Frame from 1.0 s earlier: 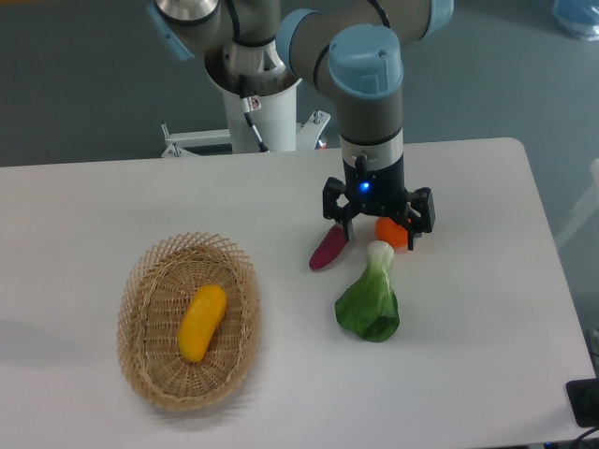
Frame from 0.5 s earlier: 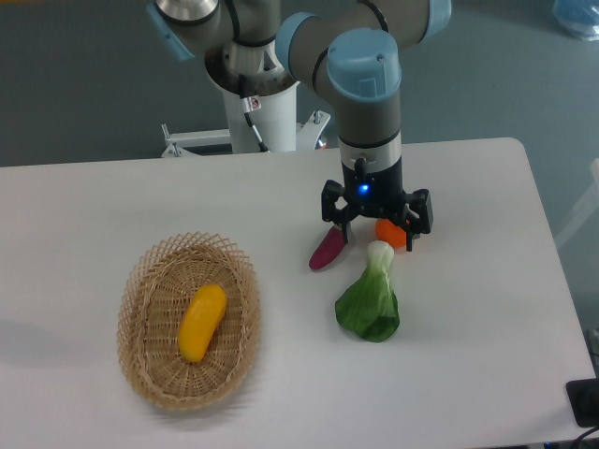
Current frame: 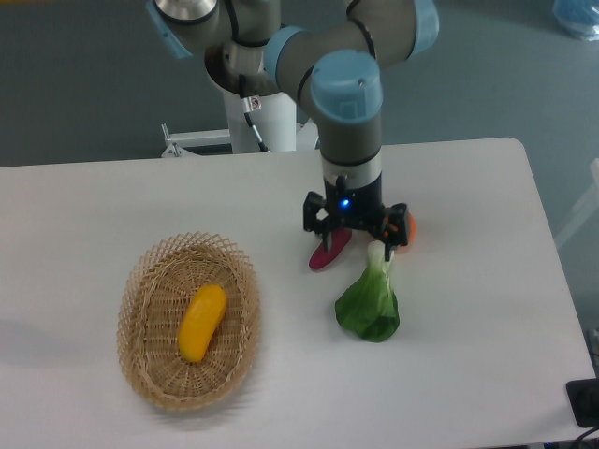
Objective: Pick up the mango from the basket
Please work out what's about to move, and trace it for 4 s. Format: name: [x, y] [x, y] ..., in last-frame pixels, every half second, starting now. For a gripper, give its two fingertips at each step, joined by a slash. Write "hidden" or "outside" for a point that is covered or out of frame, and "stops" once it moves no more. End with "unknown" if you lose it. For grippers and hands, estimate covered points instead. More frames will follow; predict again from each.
yellow mango: [202, 323] [202, 323] [202, 323] [202, 323] [202, 323] [237, 315] [283, 305] [372, 278] [416, 261]
gripper: [387, 255]/[331, 246] [313, 284]/[257, 280] [243, 306]/[191, 297] [231, 316]/[182, 305] [227, 319]/[179, 308] [216, 318]/[193, 313] [275, 302]/[249, 298] [404, 266]/[378, 261] [437, 252]/[411, 246]

